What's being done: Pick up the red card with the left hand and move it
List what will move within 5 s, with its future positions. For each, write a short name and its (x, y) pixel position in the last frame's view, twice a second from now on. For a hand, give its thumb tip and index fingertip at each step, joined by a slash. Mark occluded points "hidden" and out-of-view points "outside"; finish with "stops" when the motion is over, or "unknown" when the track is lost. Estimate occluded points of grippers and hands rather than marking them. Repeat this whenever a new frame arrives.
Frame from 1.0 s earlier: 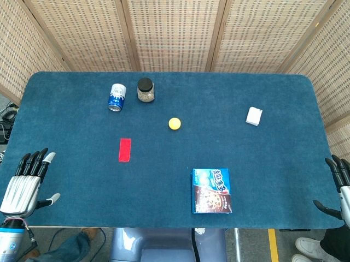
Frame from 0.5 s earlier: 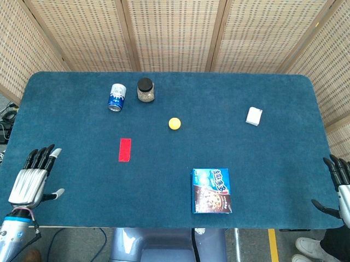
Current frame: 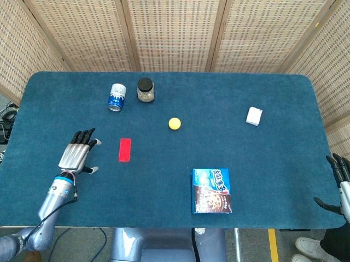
left robot hand: (97, 168)/(101, 143) (110, 164)/(112, 147) (115, 164)/(117, 147) (120, 163)/(122, 147) (124, 153)/(126, 138) (118, 162)/(120, 147) (119, 160)/(120, 150) (119, 160)/(119, 152) (119, 160)/(121, 153) (121, 156)/(122, 154) (121, 156)/(122, 154)

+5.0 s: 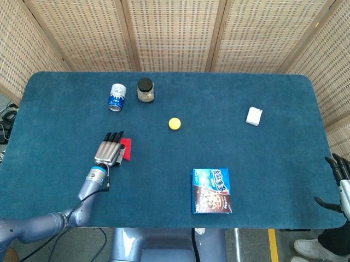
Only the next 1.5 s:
red card: (125, 149) (126, 144) (131, 115) (153, 148)
left robot hand: (121, 156)/(122, 154) (123, 144)/(124, 141) (129, 113)/(130, 111) (148, 144)/(150, 142)

